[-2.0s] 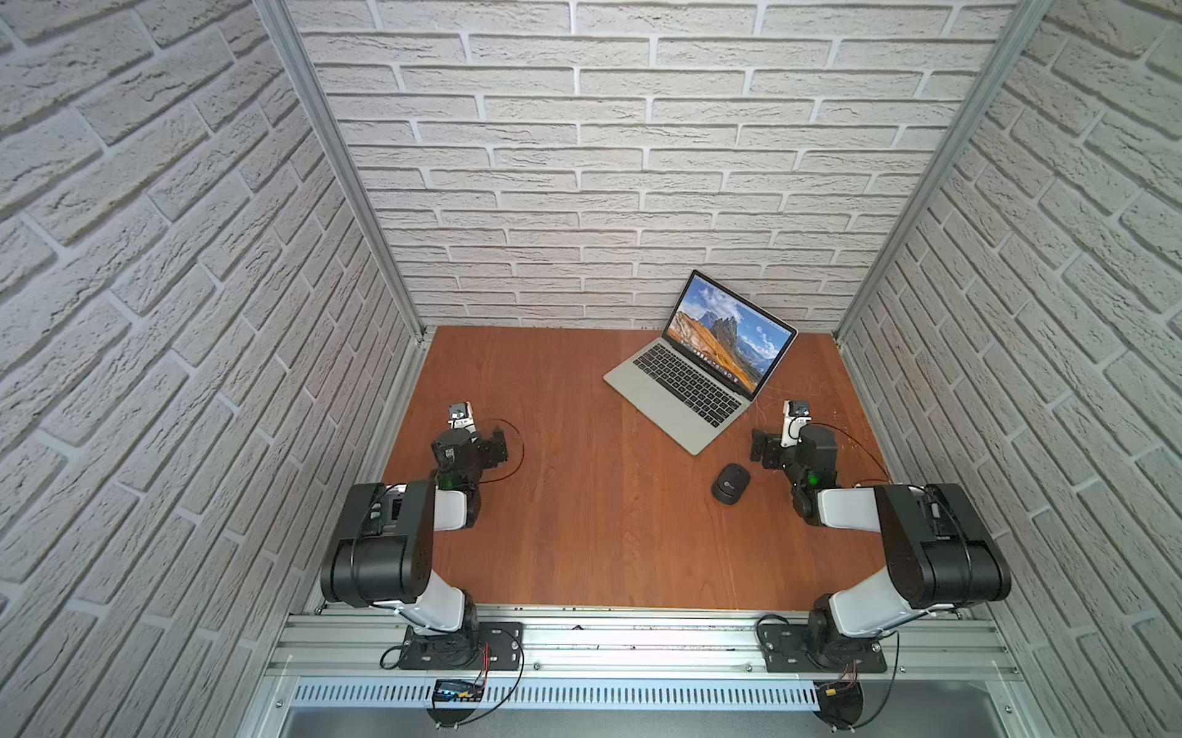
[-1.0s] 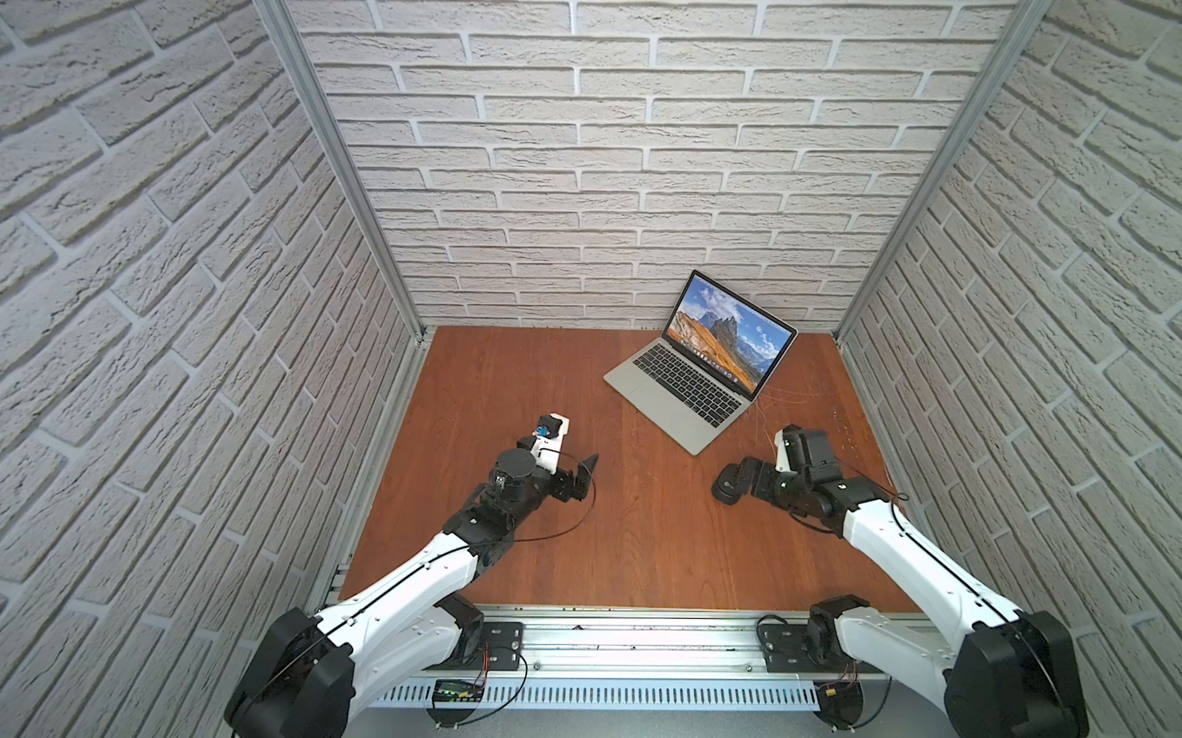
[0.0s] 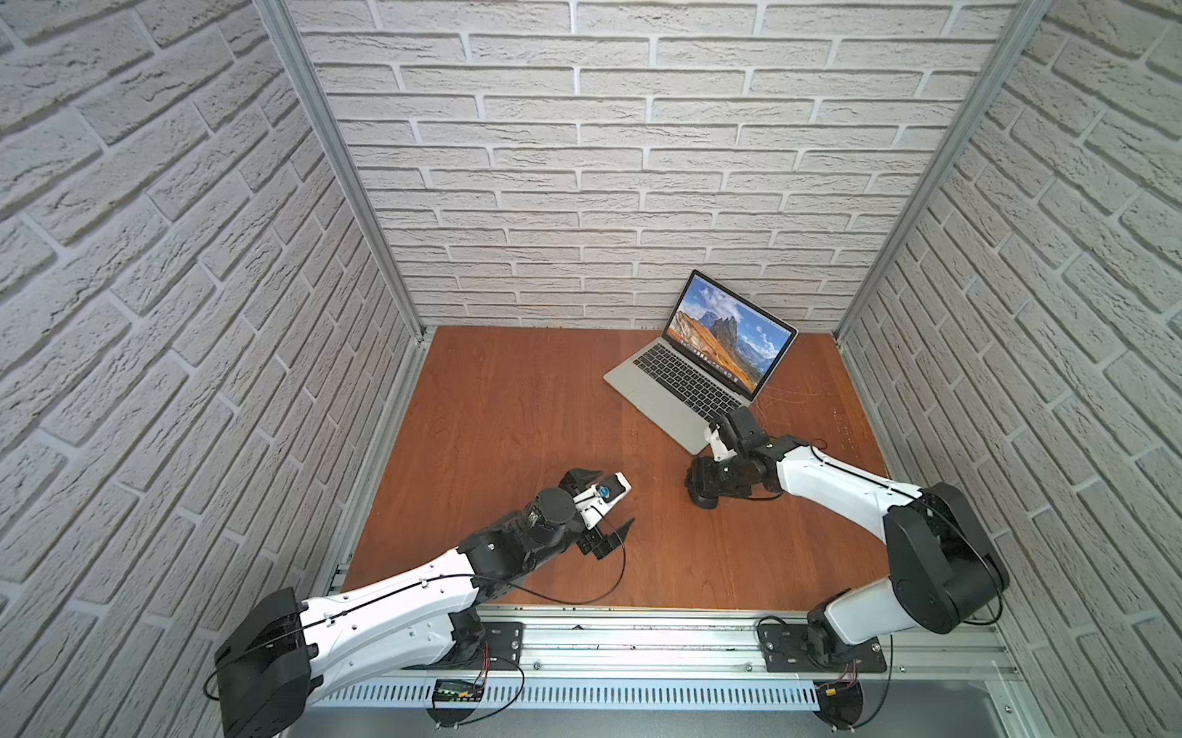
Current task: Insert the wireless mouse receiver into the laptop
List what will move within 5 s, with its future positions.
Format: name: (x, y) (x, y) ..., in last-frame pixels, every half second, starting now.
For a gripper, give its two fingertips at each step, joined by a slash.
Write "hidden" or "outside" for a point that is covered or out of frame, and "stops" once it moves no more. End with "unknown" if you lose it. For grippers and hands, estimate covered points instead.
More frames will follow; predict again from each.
black wireless mouse: (704, 483) (672, 518) (667, 524) (647, 516) (640, 515) (635, 515) (631, 515) (629, 520) stops
robot's left gripper: (600, 474)/(631, 516) (645, 488)/(654, 543) (653, 528)/(654, 541) (631, 511)/(635, 520) (633, 519)/(637, 526) (630, 519)/(634, 524) (622, 523)/(628, 525) (619, 527)/(626, 529) (619, 529)/(626, 530) (614, 533)/(620, 533) (606, 540)/(613, 540)
robot's right gripper: (686, 483)/(711, 486) (652, 526)/(661, 517) (654, 543)/(659, 534) (659, 525)/(672, 499) (648, 528)/(655, 506) (649, 526)/(654, 516) (666, 512)/(684, 502) (643, 520)/(654, 513) (636, 517)/(645, 511) (626, 518)/(634, 511) (625, 524)/(630, 519)

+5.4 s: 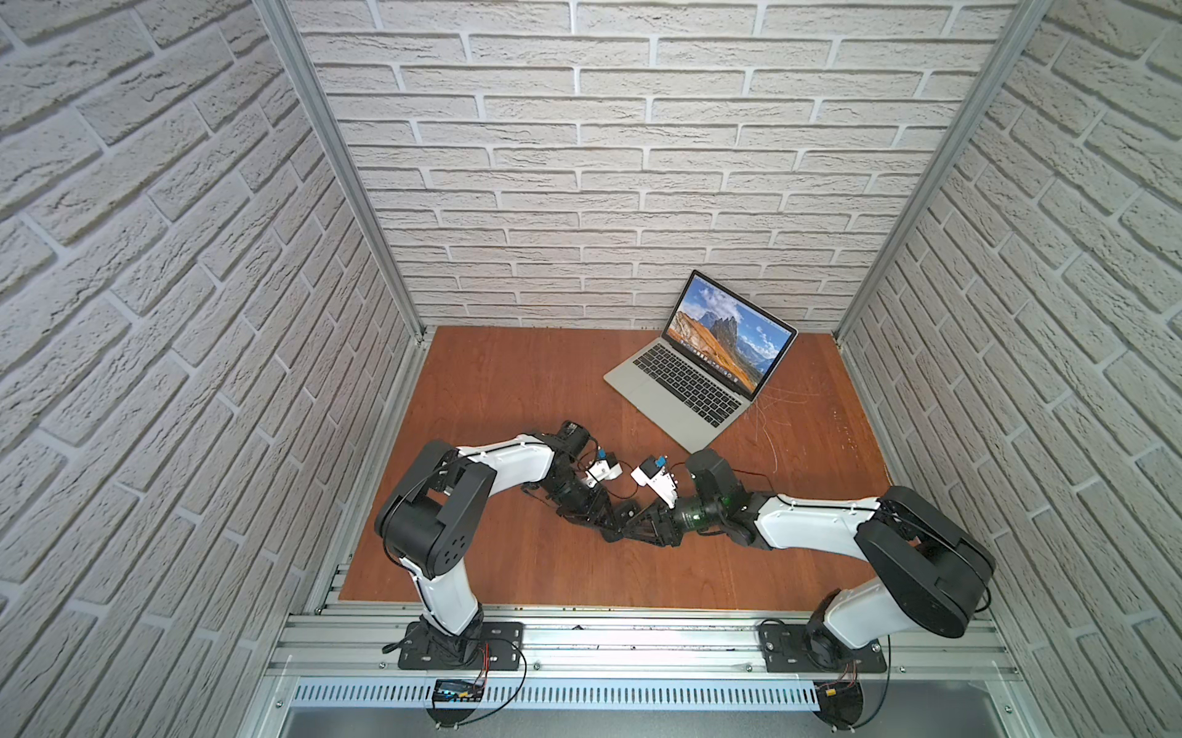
black wireless mouse: (619, 520) (621, 519) (622, 518) (622, 518) (622, 518) (623, 520) (623, 520) (621, 518) (618, 516) (633, 513) (646, 522)
black battery cover: (626, 511) (628, 509) (630, 507) (630, 507) (630, 507) (631, 508) (631, 508) (628, 506) (625, 504) (642, 502) (657, 510)
robot's left gripper: (610, 529)/(617, 530) (613, 526)/(619, 527) (615, 528)/(621, 529) (615, 529)/(621, 530) (614, 529)/(621, 530) (616, 530)/(622, 531) (614, 532)/(621, 533) (606, 540)/(613, 540) (606, 529)/(613, 529) (624, 528)/(630, 531) (637, 538)/(641, 541)
robot's right gripper: (625, 533)/(629, 527) (638, 519)/(647, 511) (632, 512)/(640, 505) (630, 511)/(638, 504) (629, 509)/(637, 502) (629, 504)/(637, 497) (628, 510)/(634, 504) (620, 516)/(625, 510) (618, 542)/(620, 537) (653, 509)/(667, 490) (650, 516)/(650, 510)

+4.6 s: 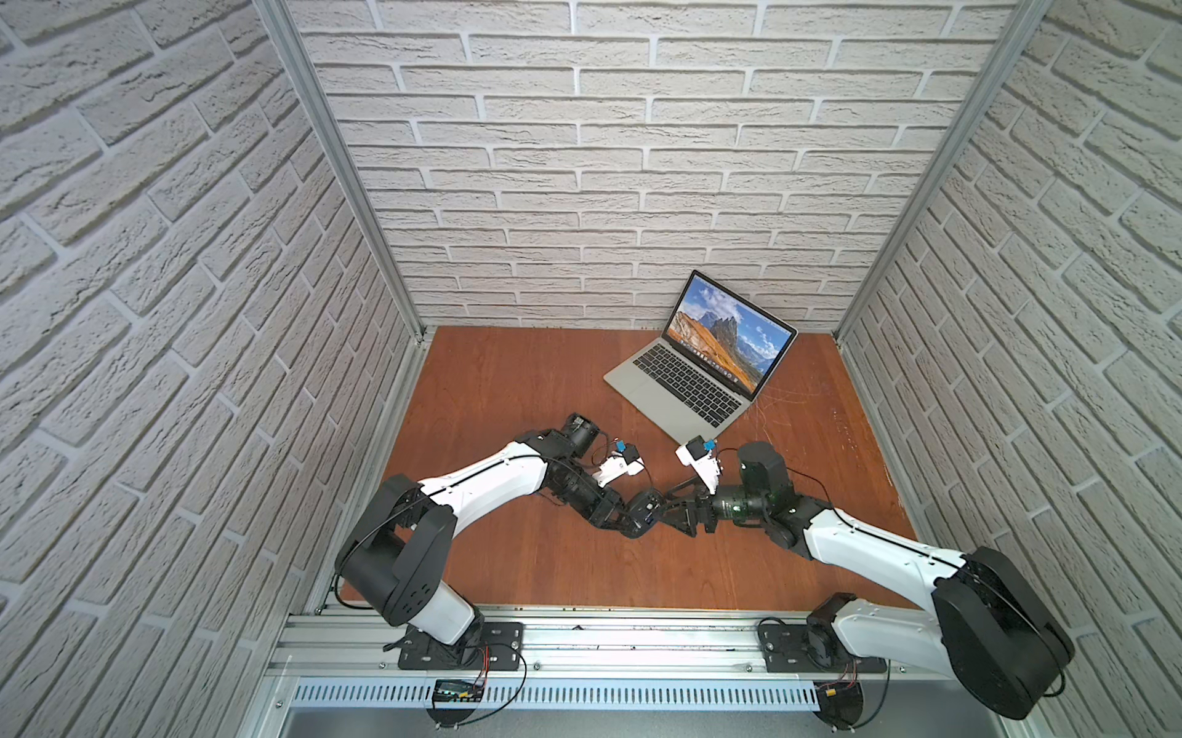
black wireless mouse: (641, 513) (648, 526) (643, 493) (643, 488) (637, 510) (633, 526) (633, 527) (622, 535) (618, 535) (612, 527) (602, 517)
black battery cover: (650, 502) (659, 513) (680, 511) (680, 511) (680, 511) (680, 511) (680, 511) hidden hidden hidden (680, 511)
robot's left gripper: (630, 526)/(635, 530) (636, 536)/(642, 543) (643, 496)/(650, 504) (642, 484)/(646, 487) (636, 515)/(643, 516) (632, 528)/(639, 528) (632, 528)/(639, 528) (621, 537)/(628, 537) (617, 538)/(625, 537) (610, 529)/(619, 529) (584, 506)/(613, 507)
robot's right gripper: (653, 514)/(664, 496) (649, 517)/(650, 511) (650, 483)/(651, 477) (651, 477)/(657, 467) (664, 492)/(682, 491) (646, 518)/(657, 517) (641, 515)/(651, 514) (629, 524)/(637, 524) (630, 525)/(636, 525) (638, 516)/(644, 515) (733, 427)/(757, 443)

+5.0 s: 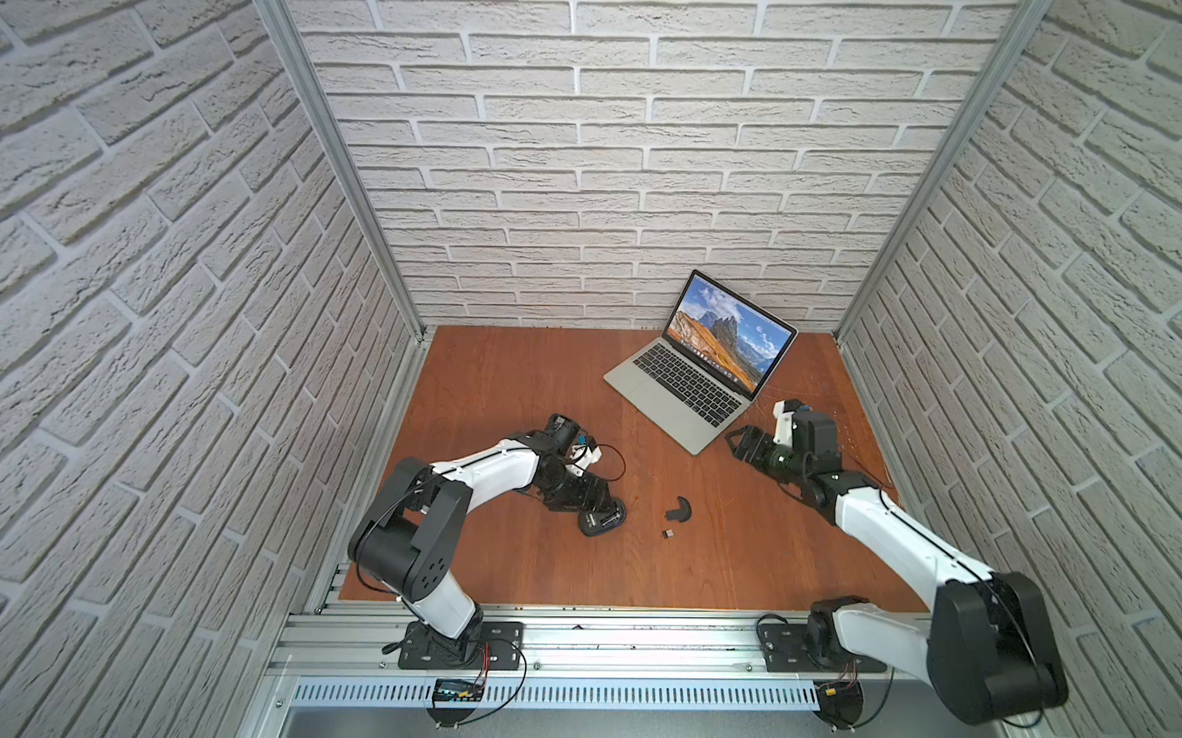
silver laptop: (702, 363) (702, 363) (687, 363) (653, 380) (620, 399) (600, 410) stops
robot's left gripper: (585, 510)/(613, 511) (606, 443)/(639, 448) (616, 439)/(648, 449) (604, 435)/(637, 444) (590, 449)/(620, 451) (596, 458)/(621, 459) stops
robot's right gripper: (727, 435)/(752, 450) (773, 353)/(795, 366) (754, 356)/(754, 356) (681, 394)/(682, 394) (673, 415)/(693, 416) (667, 523)/(691, 534) (650, 528)/(673, 539) (643, 518)/(665, 523) (655, 532)/(670, 528) stops

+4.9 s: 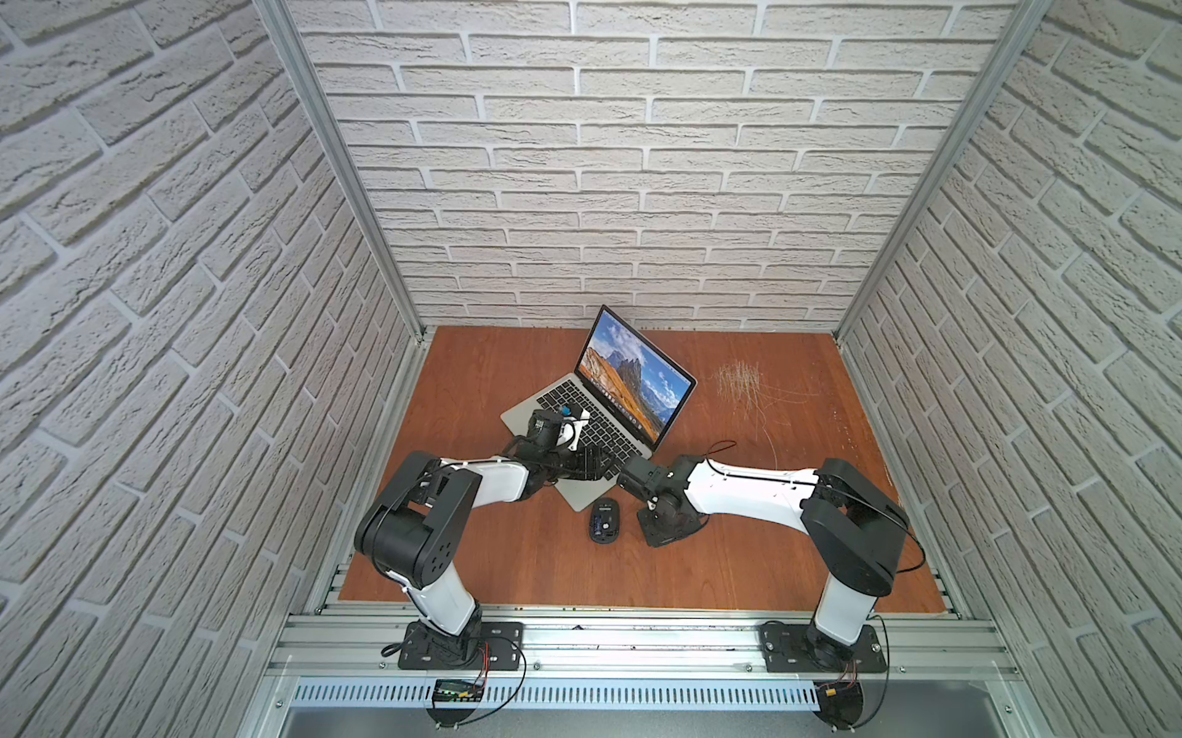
robot's left gripper: (592, 459)/(615, 459) (606, 455)/(618, 455) (614, 458)/(621, 458) (614, 459)/(620, 458) (613, 458)/(618, 458) (612, 458)/(618, 458) (612, 458)/(617, 457) (606, 452)/(617, 451) (558, 448)/(588, 442) (537, 494)/(568, 481) (548, 490)/(577, 477)
robot's right gripper: (660, 536)/(666, 534) (655, 503)/(660, 500) (646, 483)/(649, 479) (641, 474)/(645, 470) (642, 473)/(646, 470) (642, 472)/(647, 468) (641, 470)/(645, 467) (631, 467)/(649, 456) (633, 463)/(657, 467) (624, 464)/(639, 470) (622, 454)/(632, 458)

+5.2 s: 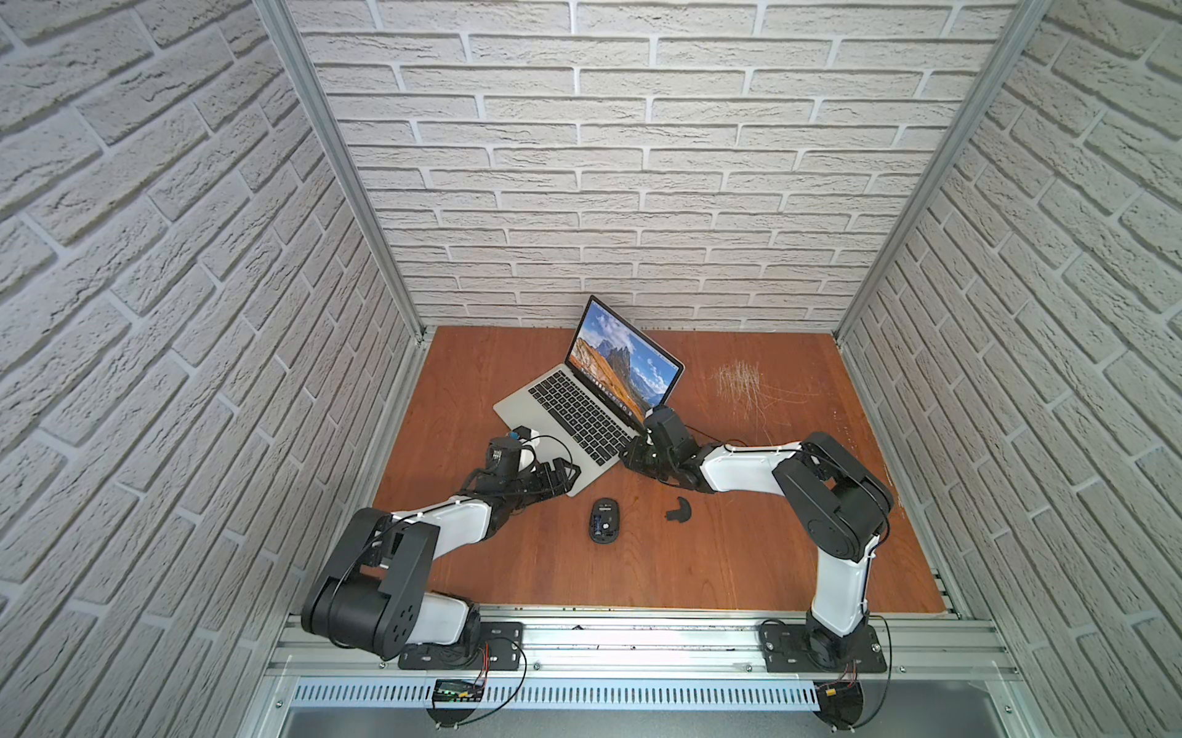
silver laptop: (589, 397) (604, 374) (611, 365) stops
black battery cover: (680, 511) (680, 511) (680, 511) (679, 510) (676, 507) (677, 503) (679, 493) (682, 467) (687, 462) (694, 472) (693, 478)
small USB receiver: hidden (657, 419) (670, 395) stops
robot's left gripper: (552, 482)/(579, 471) (599, 460)/(624, 455) (628, 459)/(652, 458) (631, 474)/(654, 473) (657, 491)/(674, 489) (668, 506)/(675, 505) (676, 492)/(676, 492) (675, 456)/(676, 456) (675, 465)/(680, 463) (639, 548)/(671, 545) (600, 528)/(638, 530)
robot's right gripper: (622, 451)/(631, 455) (653, 449)/(674, 455) (678, 497)/(699, 499) (676, 500)/(687, 501) (681, 497)/(688, 498) (681, 494)/(686, 495) (688, 476)/(711, 484) (686, 455)/(693, 466) (689, 456)/(689, 456) (696, 470)/(697, 471) (694, 476)/(695, 476)

